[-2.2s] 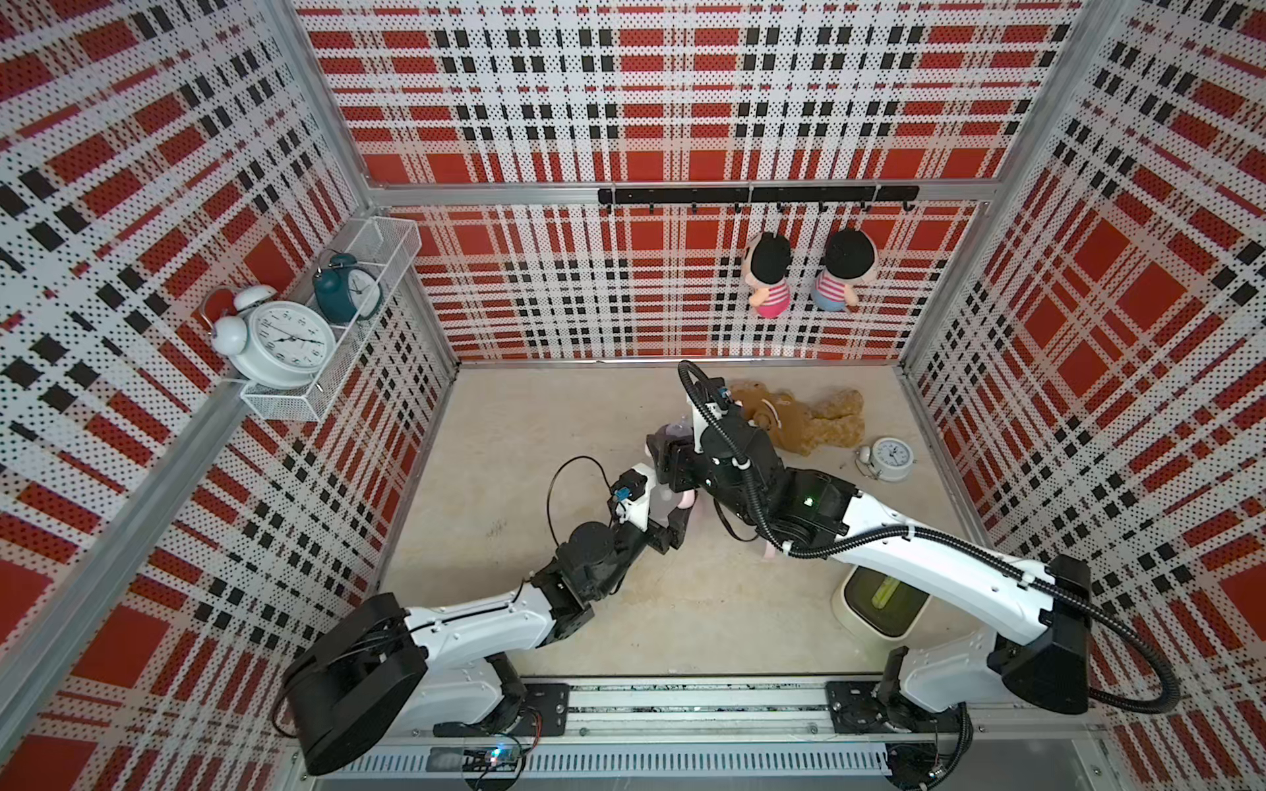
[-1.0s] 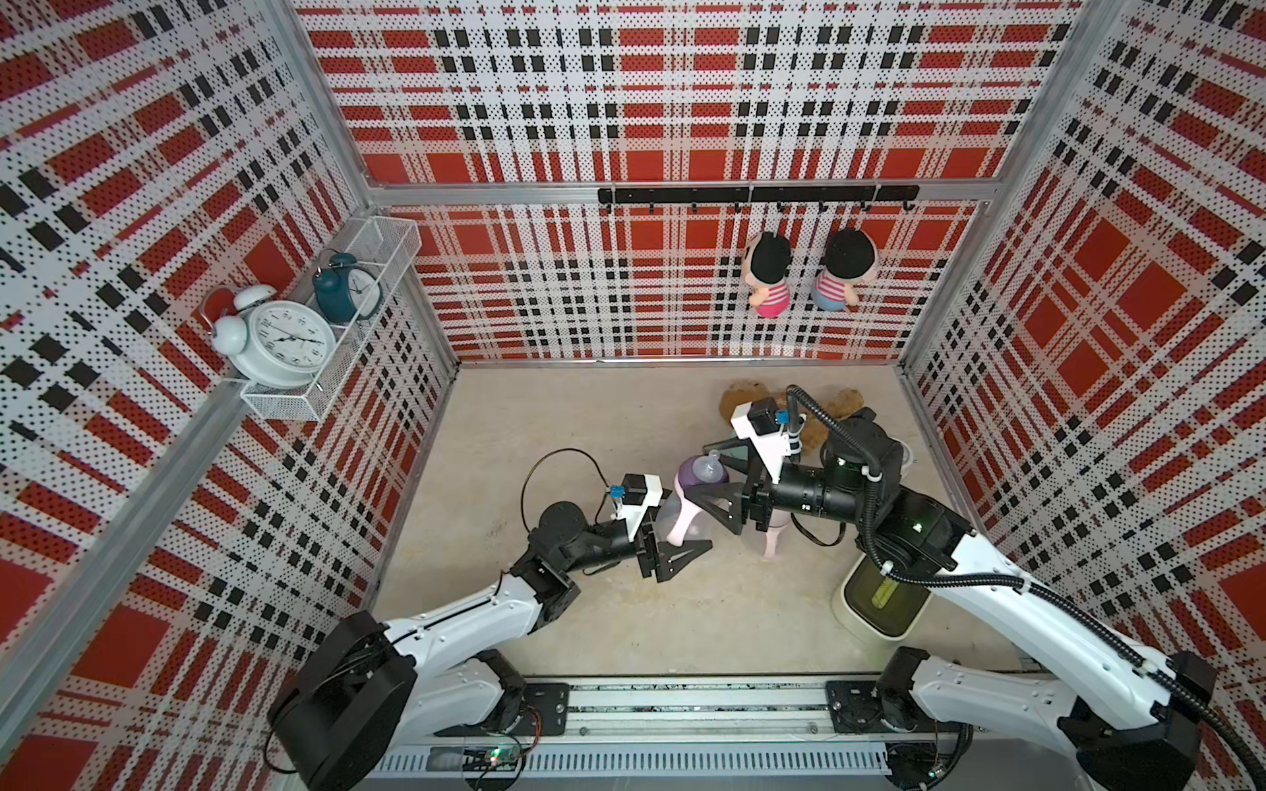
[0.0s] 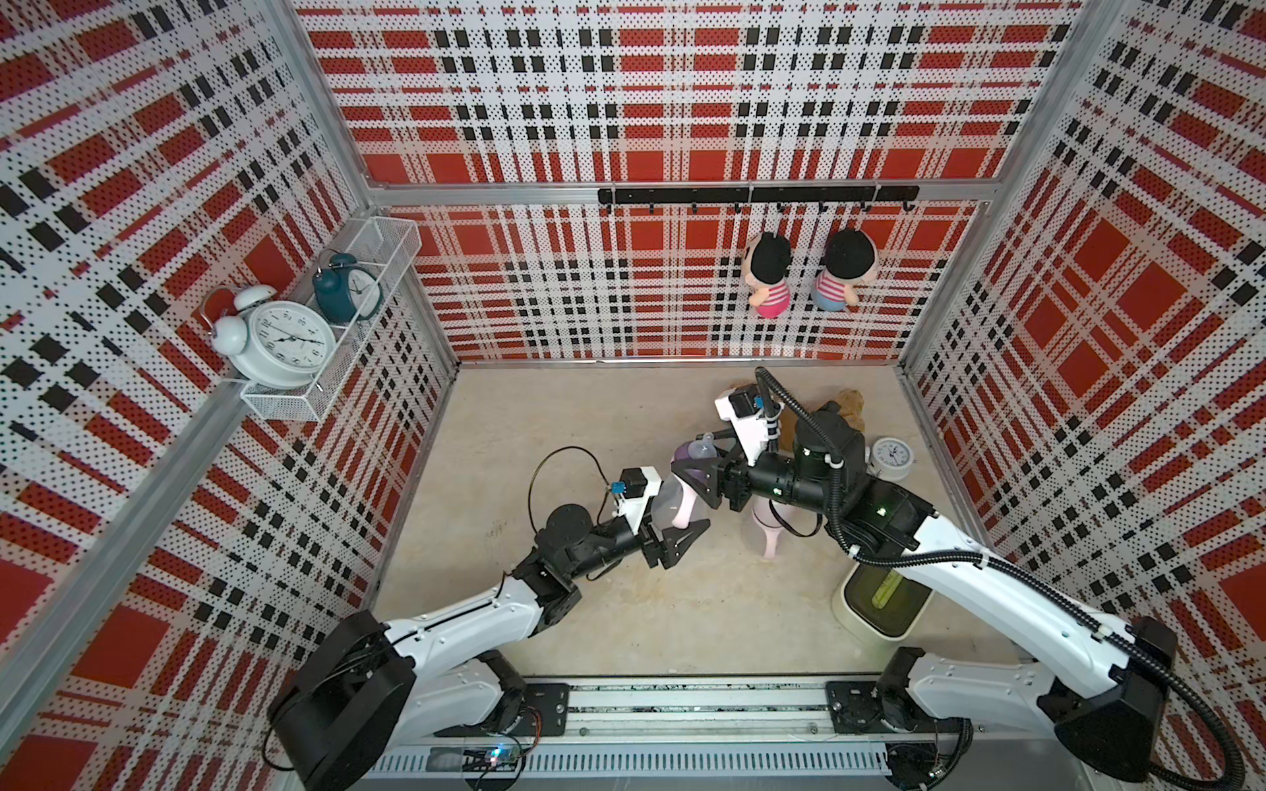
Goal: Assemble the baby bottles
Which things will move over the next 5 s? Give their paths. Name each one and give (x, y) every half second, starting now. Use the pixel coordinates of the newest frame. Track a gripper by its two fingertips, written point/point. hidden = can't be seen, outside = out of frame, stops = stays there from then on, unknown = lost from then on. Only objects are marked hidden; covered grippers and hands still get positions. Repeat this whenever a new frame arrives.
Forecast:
baby bottle with purple collar and pink handles: (686, 481) (666, 464) (649, 452) (651, 456) (656, 456) (667, 451) (648, 481) (638, 501) stops
robot's left gripper: (682, 483)/(706, 518) (653, 469)/(692, 492) (631, 464)/(674, 480) (633, 467)/(675, 483) (627, 467)/(679, 487) (588, 464)/(639, 471) (547, 462)/(594, 456) stops
robot's right gripper: (672, 466)/(696, 442) (647, 440)/(684, 428) (637, 436)/(685, 423) (631, 447)/(669, 436) (640, 452)/(673, 439) (649, 445)/(681, 427) (635, 480)/(663, 460) (621, 507)/(647, 483) (612, 511)/(648, 478) (622, 487)/(659, 454) (669, 474)/(708, 455)

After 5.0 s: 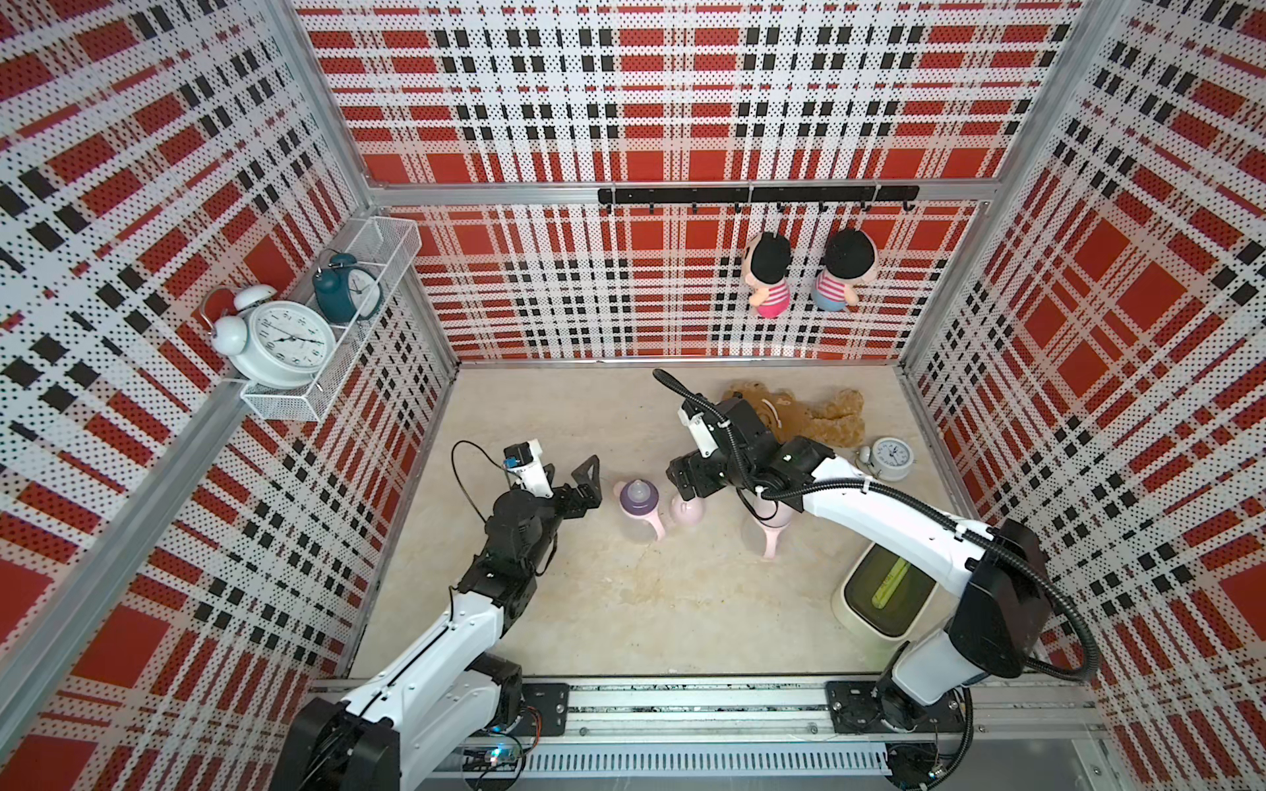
pink dome bottle cap: (688, 506) (688, 506) hidden hidden hidden hidden (646, 482) (640, 490) stops
robot's right gripper: (669, 474)/(708, 455) (668, 501)/(704, 486) (669, 511)/(702, 498) (672, 512)/(701, 501) (679, 487)/(710, 473) (646, 478)/(677, 458) (630, 496)/(658, 474) stops

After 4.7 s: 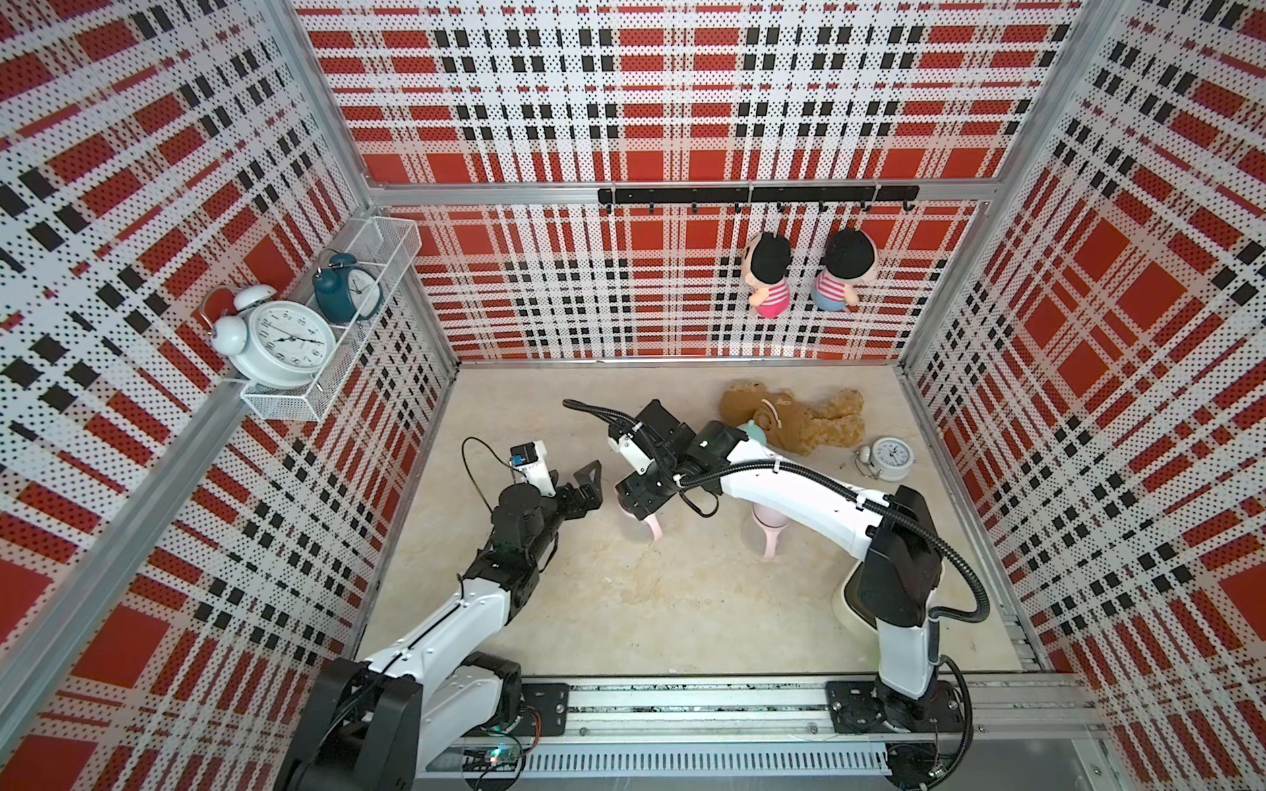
baby bottle with purple collar and pink handles: (639, 504) (639, 504) (639, 504) (642, 502) (646, 500) (649, 498) (652, 496) (657, 493) (667, 486) (677, 479) (683, 475)
pink dome bottle cap: (639, 492) (639, 492) (639, 492) (641, 490) (643, 488) hidden hidden hidden hidden hidden (683, 459)
robot's left gripper: (555, 472)/(597, 465) (556, 475)/(598, 467) (556, 475)/(598, 467) (556, 475)/(598, 467) (556, 475)/(598, 467) (556, 475)/(598, 467) (556, 475)/(598, 467) (557, 475)/(599, 467) (558, 476)/(599, 468) (560, 478)/(601, 470) (559, 441)/(603, 434)
robot's right gripper: (623, 503)/(652, 480) (626, 502)/(655, 477) (624, 504)/(652, 479) (621, 505)/(652, 482) (629, 511)/(662, 489) (620, 507)/(655, 482) (620, 501)/(650, 481) (646, 486)/(676, 467) (664, 477)/(696, 458) (666, 479)/(704, 456) (684, 441)/(732, 415)

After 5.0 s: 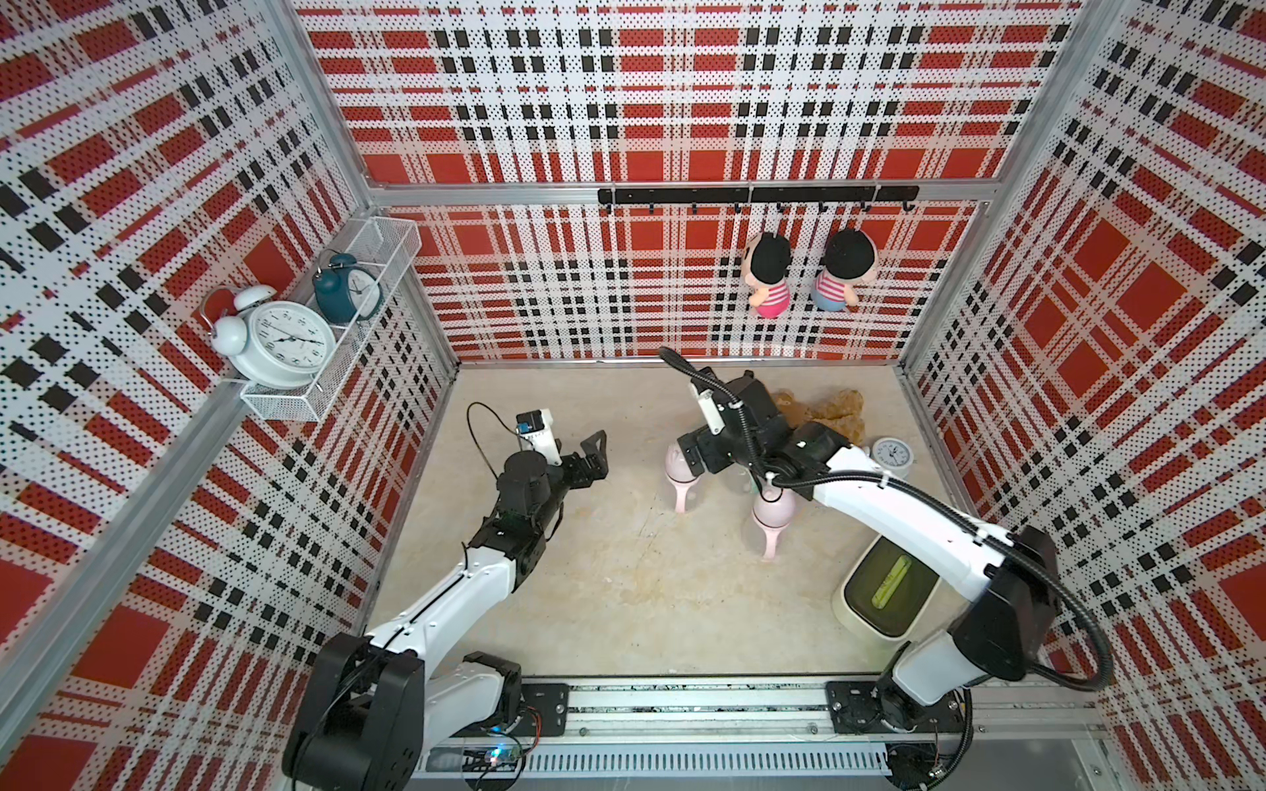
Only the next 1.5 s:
robot's left gripper: (559, 441)/(603, 434) (502, 424)/(550, 418) (502, 455)/(550, 453) (494, 465)/(544, 460)
robot's right gripper: (684, 441)/(732, 415) (827, 414)/(886, 414) (854, 464)/(910, 471) (825, 477)/(877, 477)

